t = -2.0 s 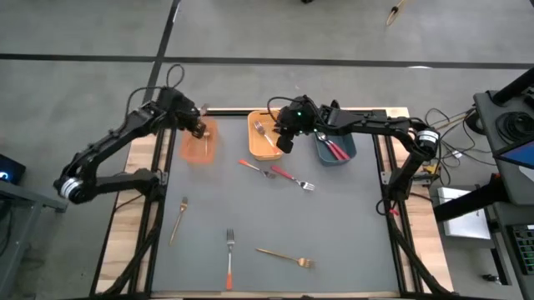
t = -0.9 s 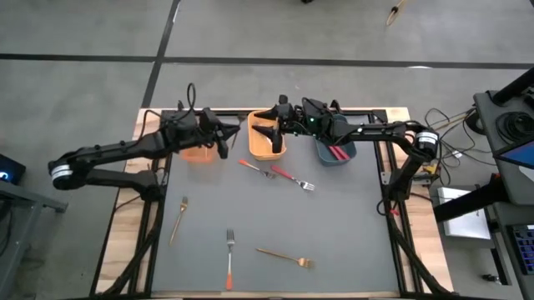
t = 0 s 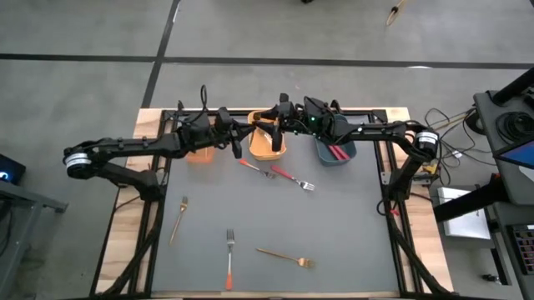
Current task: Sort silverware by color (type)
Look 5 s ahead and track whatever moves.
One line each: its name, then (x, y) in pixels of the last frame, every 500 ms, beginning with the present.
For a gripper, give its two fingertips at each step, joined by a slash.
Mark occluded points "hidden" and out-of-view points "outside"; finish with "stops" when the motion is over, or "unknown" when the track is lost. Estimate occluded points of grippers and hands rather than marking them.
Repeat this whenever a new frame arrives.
gold fork: (253, 132) (255, 132) (255, 132) (257, 128) (258, 127) (258, 126) (258, 126) (258, 125) (250, 124) (233, 122) (217, 133)
robot's left gripper: (256, 127)/(256, 127) (256, 128)/(256, 128) (253, 124)/(255, 127) (247, 120)/(250, 125) (258, 123)/(260, 128) (259, 120)/(262, 125) (258, 120)/(260, 122) (259, 121)/(259, 122) (254, 122)/(254, 122) (234, 121)/(234, 121) (212, 125)/(212, 125)
robot's right gripper: (253, 121)/(254, 114) (253, 117)/(253, 117) (254, 119)/(254, 119) (257, 113)/(257, 113) (257, 114)/(257, 114) (257, 113)/(257, 113) (259, 111)/(259, 111) (258, 112)/(259, 111) (258, 114)/(262, 108) (260, 114)/(264, 107) (279, 117)/(283, 110)

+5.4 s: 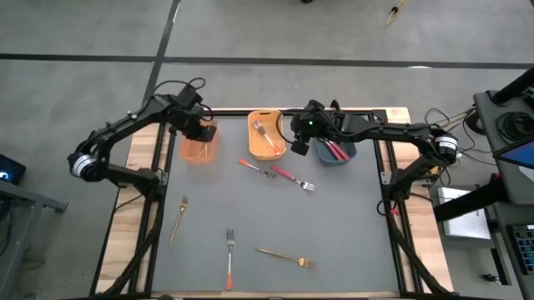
gold fork: (205, 141) (201, 145) (198, 145) (199, 149) (203, 146) stops
robot's left gripper: (206, 141)/(206, 141) (202, 145)/(202, 145) (199, 148)/(199, 148) (201, 149)/(201, 149) (207, 143)/(207, 143) (205, 143)/(205, 143) (203, 142)/(205, 142) (202, 139)/(203, 139) (207, 114)/(208, 114) (228, 107)/(229, 108) (245, 126)/(245, 127)
robot's right gripper: (292, 128)/(294, 122) (296, 127)/(299, 121) (299, 125)/(301, 119) (299, 125)/(301, 120) (299, 125)/(301, 120) (299, 125)/(300, 120) (299, 125)/(300, 120) (299, 125)/(300, 120) (298, 125)/(300, 120) (288, 137)/(291, 133) (282, 144)/(284, 140)

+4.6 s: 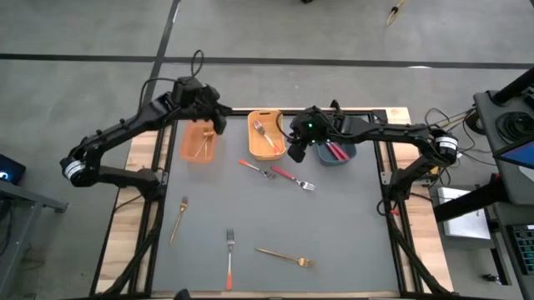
pink-handled fork: (293, 178) (293, 178) (293, 178) (293, 178) (293, 178) (293, 178) (293, 178) (293, 178) (293, 178) (291, 179) (279, 190)
robot's left gripper: (232, 110)/(232, 111) (248, 127)/(248, 129) (253, 128)/(253, 129) stops
robot's right gripper: (287, 140)/(289, 136) (280, 146)/(283, 142) (282, 165)/(285, 161) (286, 171)/(289, 168) (287, 176)/(290, 173) (287, 169)/(291, 166) (284, 167)/(287, 164) (284, 169)/(287, 165) (282, 177)/(285, 173) (284, 168)/(287, 165) (282, 185)/(284, 182)

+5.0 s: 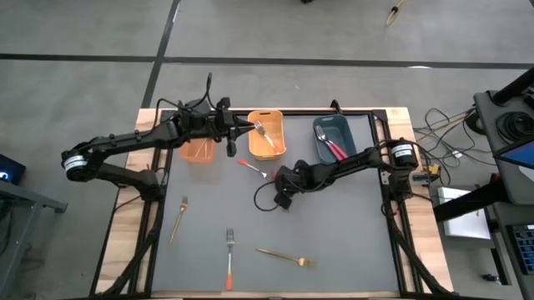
pink-handled fork: (279, 190) (279, 187) (279, 191) (280, 192) (282, 190) (292, 189) (309, 187) (313, 176) (308, 164) (306, 162) (304, 160)
robot's left gripper: (254, 125)/(254, 127) (254, 125)/(254, 127) (254, 125)/(254, 127) (254, 125)/(254, 127) (254, 125)/(254, 127) (254, 126)/(254, 127) (249, 151)/(248, 153) (256, 168)/(255, 169) (276, 172)/(276, 173) (287, 165)/(285, 172) (291, 164)/(289, 172)
robot's right gripper: (282, 185)/(284, 182) (281, 182)/(283, 180) (275, 186)/(281, 181) (278, 188)/(283, 182) (282, 189)/(286, 184) (288, 187)/(289, 186) (303, 185)/(304, 184) (313, 182)/(312, 181) (308, 165)/(307, 164) (306, 163)/(305, 162) (303, 161)/(302, 160)

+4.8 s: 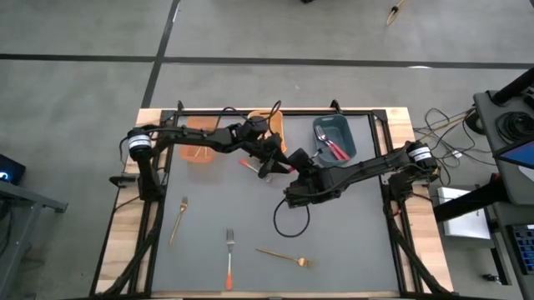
pink-handled fork: (305, 161) (302, 158) (300, 157) (300, 153) (299, 138) (295, 119) (280, 120) (265, 123) (262, 127) stops
robot's left gripper: (290, 165)/(289, 172) (291, 164)/(290, 171) (291, 167)/(291, 167) (293, 162)/(293, 163) (291, 149)/(291, 150) (287, 129)/(287, 130) (276, 127)/(276, 128) (266, 132)/(266, 133) (267, 135)/(268, 136) stops
robot's right gripper: (305, 162)/(304, 161) (300, 157)/(299, 156) (298, 157)/(296, 156) (301, 154)/(295, 149) (306, 144)/(305, 137) (315, 134)/(321, 126) (326, 145)/(334, 139) (300, 159)/(307, 152) (278, 156)/(284, 148) (267, 139)/(274, 132) (261, 131)/(269, 125)

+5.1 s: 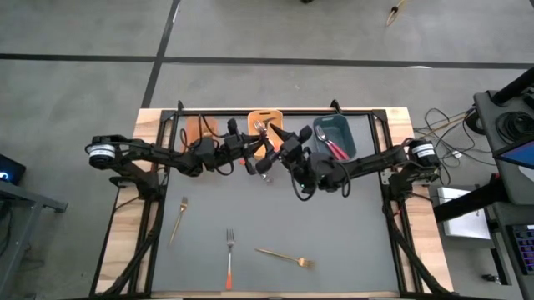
pink-handled fork: (264, 131) (264, 131) (264, 132) (271, 132) (292, 118) (320, 126) (340, 137) (339, 140) (338, 142) stops
robot's left gripper: (268, 136)/(268, 137) (268, 137)/(268, 138) (268, 137)/(268, 138) (266, 134)/(269, 141) (265, 132)/(270, 142) (263, 126)/(268, 136) (261, 123)/(267, 133) stops
robot's right gripper: (262, 130)/(270, 124) (262, 127)/(268, 123) (262, 128)/(263, 127) (266, 126)/(267, 125) (290, 119)/(291, 118) (314, 120)/(315, 119) (337, 136)/(337, 135) (335, 140)/(336, 140) (334, 140)/(335, 140) stops

